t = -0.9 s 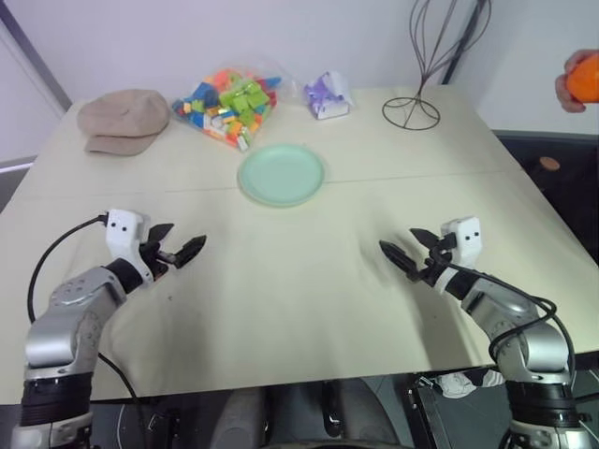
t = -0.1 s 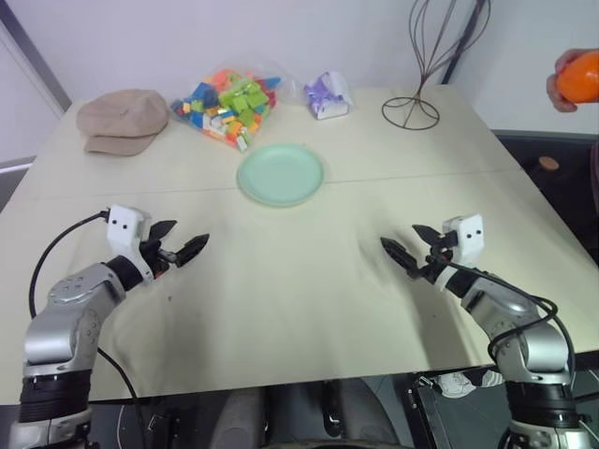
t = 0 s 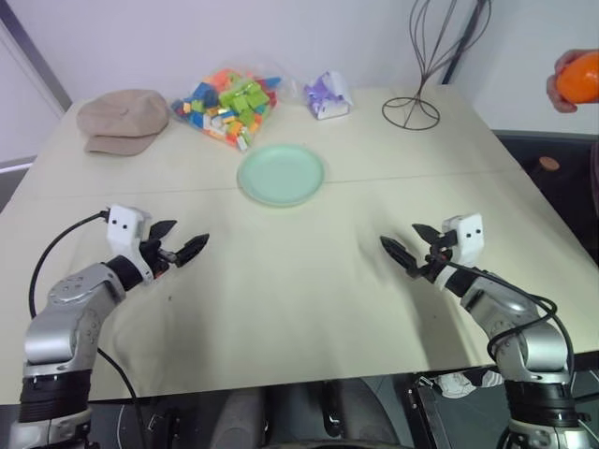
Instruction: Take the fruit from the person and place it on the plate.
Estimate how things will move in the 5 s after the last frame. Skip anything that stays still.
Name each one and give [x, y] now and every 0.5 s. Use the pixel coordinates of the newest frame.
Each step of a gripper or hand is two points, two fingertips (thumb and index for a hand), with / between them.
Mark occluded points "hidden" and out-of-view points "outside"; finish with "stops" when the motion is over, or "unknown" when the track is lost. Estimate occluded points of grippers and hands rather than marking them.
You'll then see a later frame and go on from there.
orange fruit: [580, 78] [576, 80] [356, 90] [338, 112] [329, 130] [328, 121] [328, 120] [333, 123] [339, 128] [345, 132] [352, 158]
left gripper: [177, 221]/[210, 234] [177, 221]/[210, 234] [179, 212]/[211, 227] [181, 213]/[213, 228] [183, 215]/[213, 229] [179, 218]/[211, 232] [178, 219]/[211, 232] [179, 218]/[212, 232] [188, 205]/[218, 223] [197, 193]/[224, 215] [202, 184]/[228, 210]
right gripper: [380, 236]/[411, 224] [378, 237]/[410, 225] [379, 237]/[411, 225] [346, 203]/[378, 195] [315, 176]/[344, 175] [330, 148]/[365, 152] [302, 148]/[341, 142] [308, 132]/[354, 130] [314, 131]/[358, 131] [320, 130]/[363, 131] [327, 155]/[368, 154]
human hand: [593, 51]/[556, 65] [585, 53]/[550, 67] [381, 91]/[337, 50] [361, 106]/[310, 80] [350, 117]/[291, 109] [347, 112]/[290, 107] [348, 109]/[289, 107] [351, 111]/[285, 110] [353, 88]/[306, 90] [355, 65]/[326, 70] [464, 109]/[462, 116]

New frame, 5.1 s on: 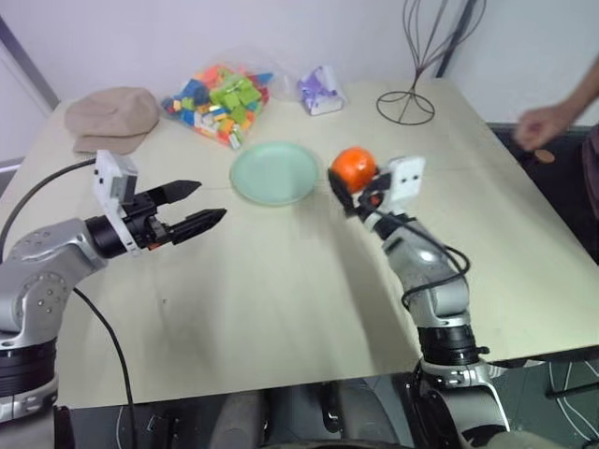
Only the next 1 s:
orange fruit: [354, 169] [276, 168] [276, 182]
left gripper: [202, 183]/[227, 210] [195, 196]/[222, 222] [191, 198]/[219, 223]
right gripper: [328, 168]/[369, 166] [256, 175]/[286, 165] [255, 181]/[283, 171]
human hand: [518, 138]/[524, 145] [592, 165]/[597, 166] [554, 138]/[565, 150]

